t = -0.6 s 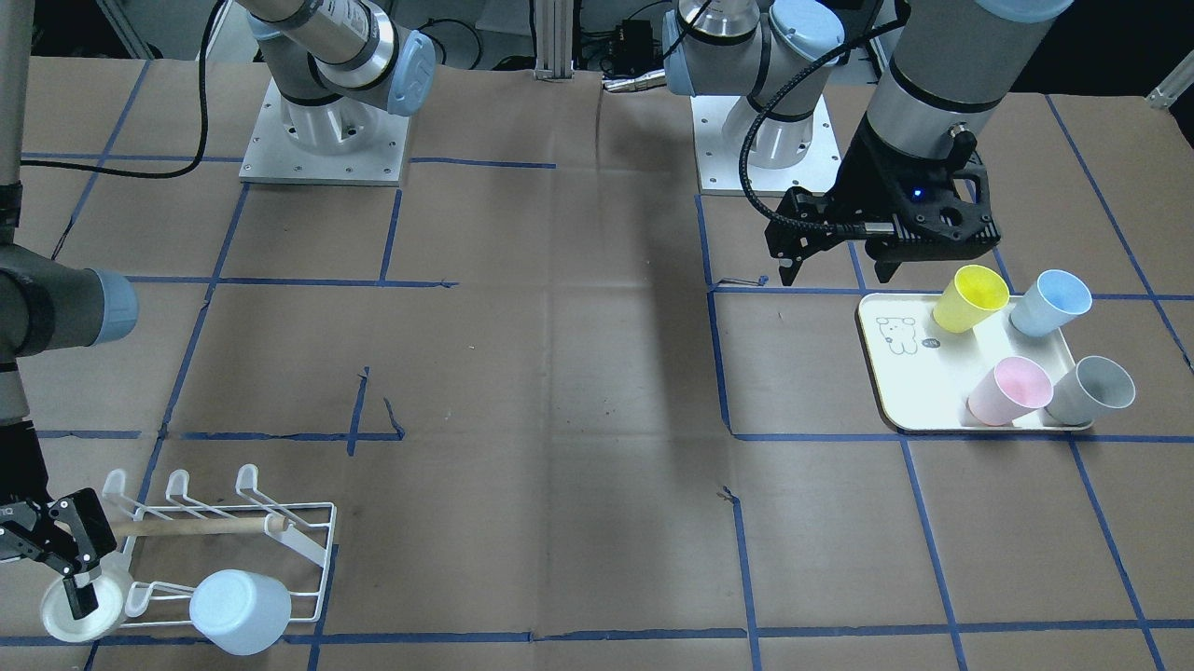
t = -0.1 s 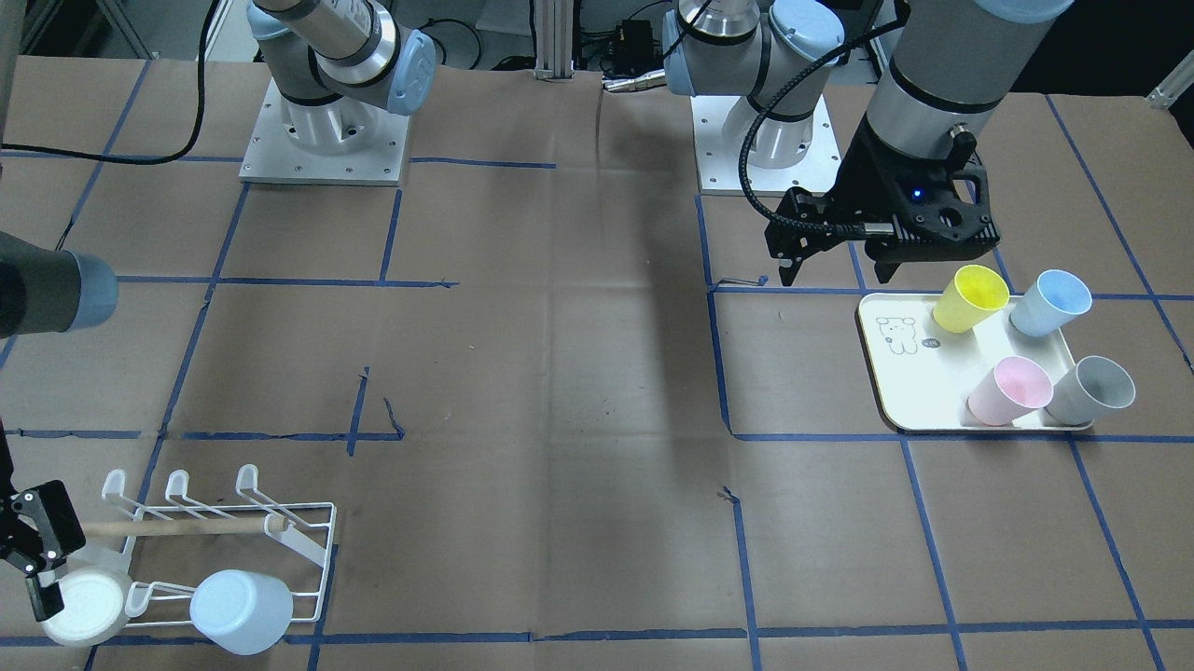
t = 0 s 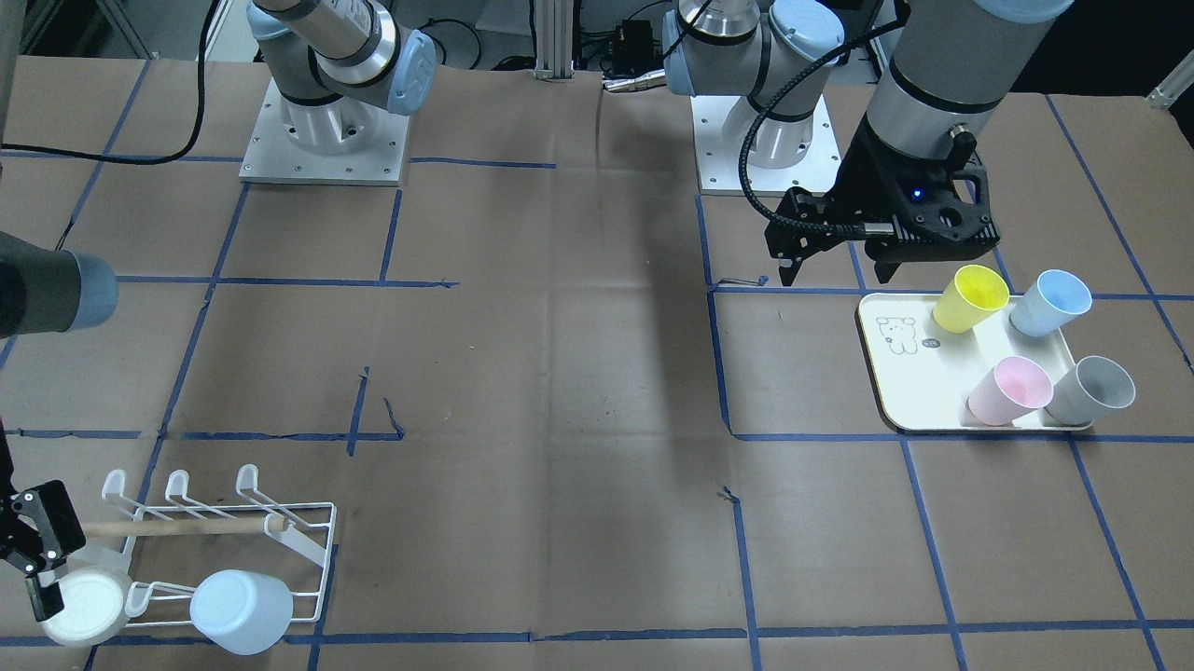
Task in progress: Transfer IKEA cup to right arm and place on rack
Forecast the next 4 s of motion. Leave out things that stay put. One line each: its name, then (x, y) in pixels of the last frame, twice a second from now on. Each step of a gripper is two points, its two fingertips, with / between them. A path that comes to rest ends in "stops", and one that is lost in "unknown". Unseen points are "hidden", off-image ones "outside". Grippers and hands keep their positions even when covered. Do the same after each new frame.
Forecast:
robot's right gripper: (37, 605)/outside (104, 502)/(3, 518) (292, 361)/(200, 379) (376, 247)/(289, 255) (383, 202)/(296, 202) stops

